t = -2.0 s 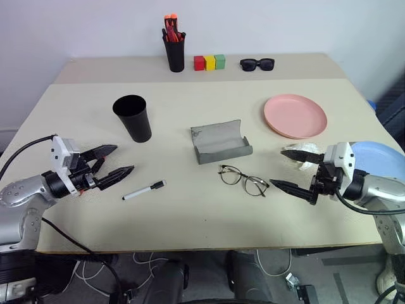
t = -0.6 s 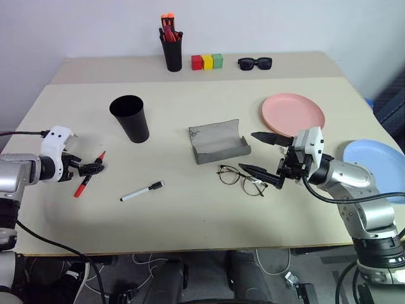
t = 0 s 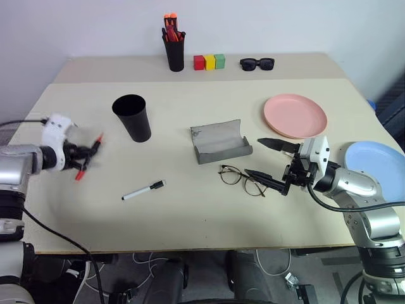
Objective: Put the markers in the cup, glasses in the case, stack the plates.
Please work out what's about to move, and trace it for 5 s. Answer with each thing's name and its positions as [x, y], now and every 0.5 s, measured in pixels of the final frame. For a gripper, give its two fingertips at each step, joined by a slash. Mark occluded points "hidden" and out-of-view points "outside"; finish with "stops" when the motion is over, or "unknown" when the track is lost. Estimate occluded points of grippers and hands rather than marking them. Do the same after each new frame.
red and black marker: [89, 157] [71, 46] [115, 68] [125, 114] [125, 114] [125, 114] [125, 114] [125, 114] [126, 114] [127, 113] [128, 111]
white marker with black cap: [144, 190] [144, 190] [144, 190] [144, 190] [144, 190] [145, 189] [139, 145] [104, 60] [122, 90] [136, 115] [136, 115]
left gripper: [94, 149]/[96, 152] [67, 39]/[74, 42] [111, 60]/[118, 63] [107, 76]/[131, 86] [130, 159]/[143, 173] [150, 170]/[157, 178] [151, 129]/[155, 132] [102, 33]/[108, 36] [116, 59]/[127, 63] [134, 75]/[159, 90] [211, 137]/[221, 155]
right gripper: [257, 140]/[244, 169] [254, 136]/[242, 165] [257, 136]/[244, 166] [259, 135]/[246, 166] [262, 136]/[250, 169] [260, 136]/[248, 169] [258, 136]/[246, 168] [257, 134]/[245, 166] [258, 134]/[246, 166] [261, 135]/[248, 166] [269, 138]/[255, 168]

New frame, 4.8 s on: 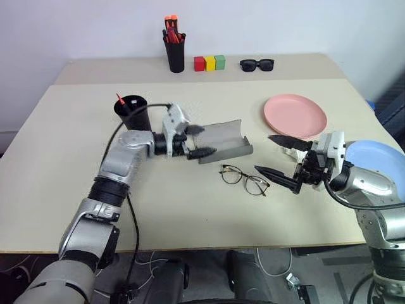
gray glasses case: [221, 142] [221, 142] [212, 141] [203, 148] [195, 154] [190, 158] stops
round thin-framed eyeglasses: [244, 181] [244, 179] [244, 179] [244, 179] [244, 179] [244, 179] [244, 179] [246, 178] [249, 177] [252, 177] [215, 139]
left gripper: [205, 129]/[217, 149] [220, 149]/[228, 164] [209, 150]/[212, 155] [201, 150]/[201, 163] [192, 151]/[191, 172] [180, 145]/[178, 172] [154, 147]/[156, 175] [146, 147]/[149, 176] [149, 146]/[153, 174] [153, 144]/[158, 172] [129, 147]/[136, 171]
right gripper: [268, 136]/[254, 166] [270, 142]/[256, 170] [270, 141]/[255, 169] [268, 139]/[252, 165] [266, 138]/[250, 162] [262, 146]/[246, 168] [254, 153]/[243, 175] [251, 159]/[243, 176] [252, 163]/[247, 174] [252, 168]/[250, 172] [218, 131]/[216, 135]

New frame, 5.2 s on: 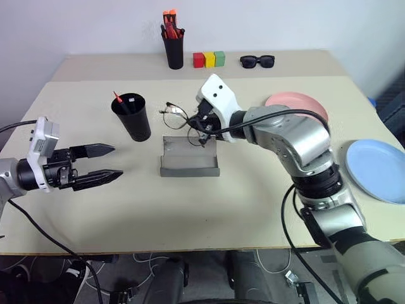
gray glasses case: [190, 158] [190, 158] [190, 158] [190, 158] [189, 159] [188, 160] [188, 162] [190, 169] stops
round thin-framed eyeglasses: [187, 124] [184, 151] [185, 155] [186, 159] [186, 159] [185, 160] [185, 162] [186, 167] hidden hidden hidden
blue plate: [382, 171] [382, 171] [382, 171] [382, 171] [382, 171] [382, 171] [382, 171] [382, 171] [382, 171] [382, 171] [382, 161]
left gripper: [115, 149]/[123, 172] [115, 149]/[125, 173] [115, 130]/[128, 154] [124, 111]/[138, 132] [147, 119]/[157, 133] [170, 126]/[175, 133] [181, 136]/[184, 139] [187, 151]/[190, 154] [195, 150]/[199, 155] [194, 129]/[199, 147] [192, 116]/[196, 141]
right gripper: [191, 118]/[189, 122] [187, 146]/[185, 150] [192, 134]/[181, 149] [200, 115]/[183, 138] [207, 115]/[190, 138] [214, 115]/[196, 138] [220, 115]/[200, 137] [220, 116]/[201, 138] [236, 120]/[218, 142] [311, 144]/[295, 162] [353, 155]/[341, 172]

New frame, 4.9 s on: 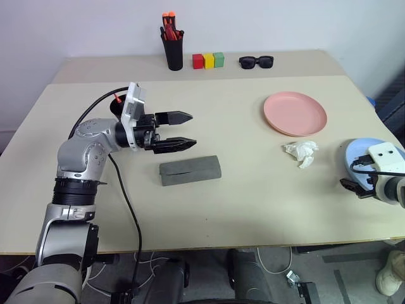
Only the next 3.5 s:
blue plate: [382, 171] [386, 120] [342, 107] [304, 112] [302, 112] [299, 112] stops
crumpled white tissue: [302, 155] [302, 155] [302, 155] [302, 147] [303, 130] [303, 112] [296, 114] [289, 123]
left gripper: [193, 117]/[197, 142] [187, 113]/[194, 137] [181, 115]/[190, 138] [179, 116]/[188, 139] [180, 115]/[189, 138] [180, 114]/[189, 137] [177, 117]/[186, 140] [174, 123]/[183, 146]
right gripper: [354, 163]/[340, 181] [352, 126]/[347, 136] [318, 115]/[313, 122] [299, 113]/[287, 122] [302, 108]/[293, 115] [305, 103]/[300, 107] [312, 96]/[298, 103] [299, 98]/[277, 114]

